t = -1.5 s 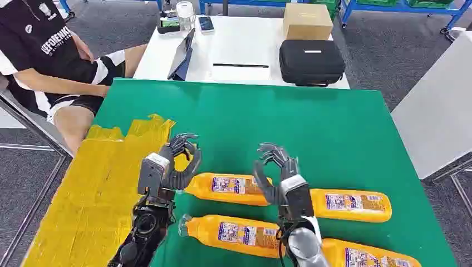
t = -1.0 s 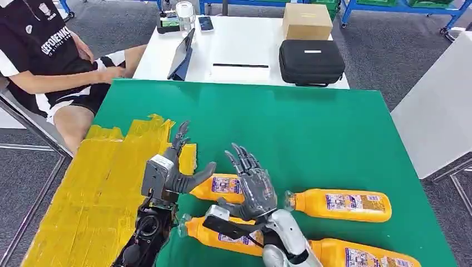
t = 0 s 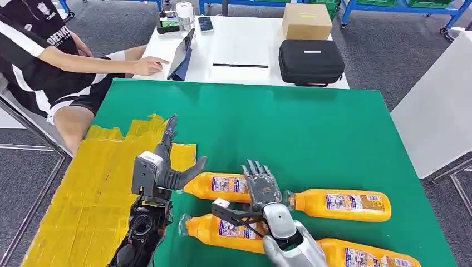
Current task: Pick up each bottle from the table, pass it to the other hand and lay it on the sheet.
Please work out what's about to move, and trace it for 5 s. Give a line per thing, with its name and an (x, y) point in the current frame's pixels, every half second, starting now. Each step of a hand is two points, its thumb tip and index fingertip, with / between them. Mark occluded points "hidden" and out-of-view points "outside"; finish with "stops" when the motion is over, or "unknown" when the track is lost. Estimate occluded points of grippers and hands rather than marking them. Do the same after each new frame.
orange juice bottle: (227, 188) (247, 164) (267, 141) (269, 133) (259, 137) (243, 145) (234, 150) (238, 151) (256, 148) (251, 146) (235, 146)
left robot hand: (205, 158)/(176, 115) (205, 157)/(175, 114) (205, 155)/(174, 113) (210, 155)/(181, 110) (218, 157)/(192, 106) (222, 164)/(199, 107) (225, 168)/(205, 109) (224, 168)/(205, 111) (221, 162)/(201, 111) (224, 164)/(204, 112) (229, 168)/(209, 113)
right robot hand: (242, 207)/(243, 165) (252, 187)/(263, 153) (262, 168)/(283, 141) (259, 162)/(284, 139) (246, 167)/(272, 144) (231, 178)/(258, 152) (222, 185)/(249, 157) (225, 184)/(252, 158) (235, 175)/(265, 156) (233, 173)/(262, 151) (224, 177)/(248, 148)
person's left-side hand: (159, 65)/(167, 62) (161, 65)/(170, 60) (163, 65)/(174, 58) (163, 64)/(174, 58) (161, 64)/(172, 61) (160, 67)/(171, 66) (159, 68)/(169, 69) (158, 67)/(168, 69) (160, 64)/(170, 63) (147, 65)/(154, 68) (129, 70)/(134, 76)

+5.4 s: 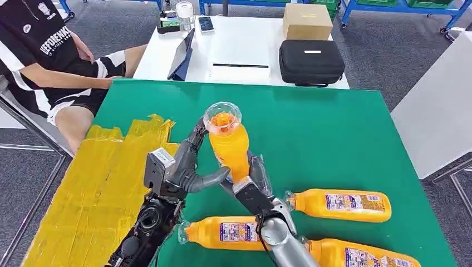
orange juice bottle: (231, 148) (209, 157) (204, 159) (201, 161) (198, 159) (190, 151) (182, 143) (157, 142) (129, 142) (118, 148) (118, 156)
left robot hand: (229, 170)/(207, 115) (228, 173)/(210, 116) (225, 175)/(207, 117) (223, 176)/(218, 140) (220, 173)/(213, 145) (211, 163)/(203, 135) (202, 152)/(192, 126) (181, 152)/(172, 124) (157, 155)/(148, 125) (145, 163)/(138, 132) (142, 172)/(138, 142)
right robot hand: (221, 181)/(244, 150) (216, 190)/(223, 149) (215, 192)/(220, 149) (214, 192)/(216, 150) (211, 190)/(214, 150) (210, 192)/(220, 144) (208, 194)/(227, 139) (221, 190)/(247, 131) (236, 184)/(270, 122) (243, 180)/(280, 117) (244, 178)/(282, 115)
person's left-side hand: (122, 77)/(125, 83) (115, 87)/(119, 93) (113, 91)/(117, 97) (113, 91)/(117, 97) (113, 91)/(117, 97) (113, 91)/(117, 97) (113, 91)/(117, 97) outside outside outside outside

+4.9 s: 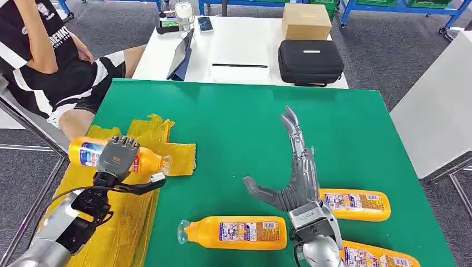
orange juice bottle: (117, 156) (123, 155) (144, 161) (147, 166) (159, 159) (169, 148) (179, 136) (188, 127) (190, 125) (179, 128) (166, 119)
orange juice bottle: (235, 233) (235, 233) (235, 233) (235, 233) (235, 233) (235, 233) (235, 233) (235, 233) (235, 233) (233, 232) (226, 220)
left robot hand: (142, 172)/(137, 142) (144, 171)/(142, 142) (153, 177)/(155, 147) (156, 184)/(164, 144) (162, 179)/(166, 146) (156, 174)/(140, 129) (151, 169)/(114, 113) (147, 165)/(95, 100) (150, 167)/(103, 100) (154, 161)/(110, 97) (149, 164)/(103, 103)
right robot hand: (244, 178)/(282, 115) (244, 178)/(281, 115) (242, 175)/(277, 113) (240, 174)/(274, 114) (237, 175)/(269, 115) (237, 181)/(263, 122) (236, 188)/(258, 130) (238, 205)/(247, 150) (248, 254)/(229, 208) (250, 252)/(241, 208) (247, 239)/(237, 196)
person's left-side hand: outside outside outside outside (72, 1)/(78, 3) (75, 13)/(81, 16) (78, 24)/(84, 28) (93, 37)/(99, 43) (149, 65)/(151, 73) (165, 105)/(154, 116) (152, 102)/(150, 116)

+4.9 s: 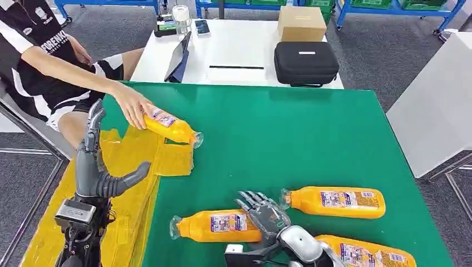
orange juice bottle: (167, 125) (164, 96) (161, 68) (162, 63) stops
orange juice bottle: (225, 226) (228, 198) (231, 170) (236, 156) (241, 146) (242, 139) (226, 147) (211, 154) (207, 155) (205, 155) (203, 155)
left robot hand: (149, 164)/(103, 103) (148, 165)/(100, 104) (146, 166)/(97, 105) (161, 168)/(123, 109) (181, 171)/(158, 113) (197, 172)/(185, 117) (199, 170)/(185, 122) (201, 168)/(184, 127) (200, 169)/(190, 128) (199, 167)/(209, 126) (198, 166)/(204, 128)
right robot hand: (247, 243)/(236, 200) (245, 223)/(242, 181) (242, 202)/(248, 162) (240, 192)/(253, 153) (238, 184)/(257, 148) (235, 180)/(258, 144) (224, 187)/(244, 148) (214, 195)/(229, 153) (211, 196)/(226, 154) (210, 194)/(223, 152) (208, 195)/(222, 152)
person's left-side hand: (153, 105)/(150, 119) (149, 88)/(149, 101) (144, 71)/(148, 83) (127, 61)/(132, 72) (106, 54)/(112, 63) (90, 49)/(97, 56) stops

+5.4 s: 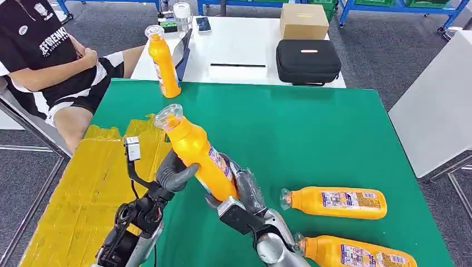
orange juice bottle: (201, 156) (198, 155) (168, 140) (160, 144) (151, 148) (148, 147) (167, 132) (186, 117) (203, 104) (210, 97) (215, 92)
left robot hand: (198, 165)/(201, 131) (193, 158)/(193, 130) (170, 143)/(162, 119) (166, 150)/(161, 126) (162, 158)/(159, 132) (160, 164)/(157, 135) (166, 164)/(155, 127) (172, 164)/(154, 120) (173, 164)/(148, 113) (154, 162)/(128, 108) (143, 162)/(118, 105)
right robot hand: (206, 197)/(221, 153) (204, 205)/(219, 153) (218, 195)/(240, 143) (226, 191)/(252, 140) (234, 187)/(264, 137) (242, 183)/(273, 135) (245, 182)/(275, 135) (248, 180)/(276, 134) (256, 178)/(281, 133) (285, 174)/(298, 129) (304, 175)/(310, 129)
person's left-side hand: (91, 50)/(97, 57) (91, 50)/(97, 57) (91, 50)/(97, 57) (91, 50)/(97, 57) (91, 50)/(97, 57) (94, 52)/(101, 59) (109, 60)/(118, 67) (125, 69)/(136, 76) (133, 71)/(145, 79) (112, 51)/(120, 60) (105, 47)/(111, 55)

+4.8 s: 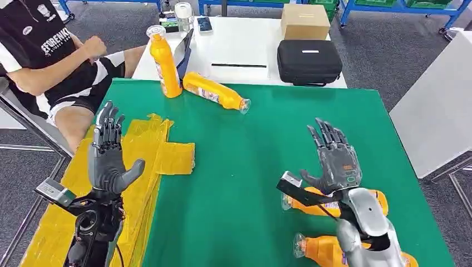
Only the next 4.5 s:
orange juice bottle: (336, 202) (336, 202) (336, 202) (336, 202) (338, 196) (340, 185) (339, 183) (339, 181) (328, 168) (308, 148)
left robot hand: (142, 162)/(117, 105) (145, 162)/(121, 105) (148, 162)/(125, 107) (151, 162)/(128, 109) (154, 163)/(131, 111) (157, 164)/(134, 112) (158, 163)/(136, 114) (158, 163)/(137, 115) (161, 164)/(142, 115) (168, 166)/(150, 116)
right robot hand: (302, 172)/(308, 126) (306, 179)/(312, 132) (314, 191)/(313, 144) (321, 205)/(319, 158) (325, 206)/(326, 163) (328, 198)/(332, 164) (328, 195)/(331, 162) (330, 193)/(333, 163) (321, 181)/(328, 152) (306, 164)/(316, 133)
person's left-side hand: (99, 39)/(105, 48) (114, 59)/(120, 65) (114, 81)/(120, 87) (110, 92)/(114, 98) stops

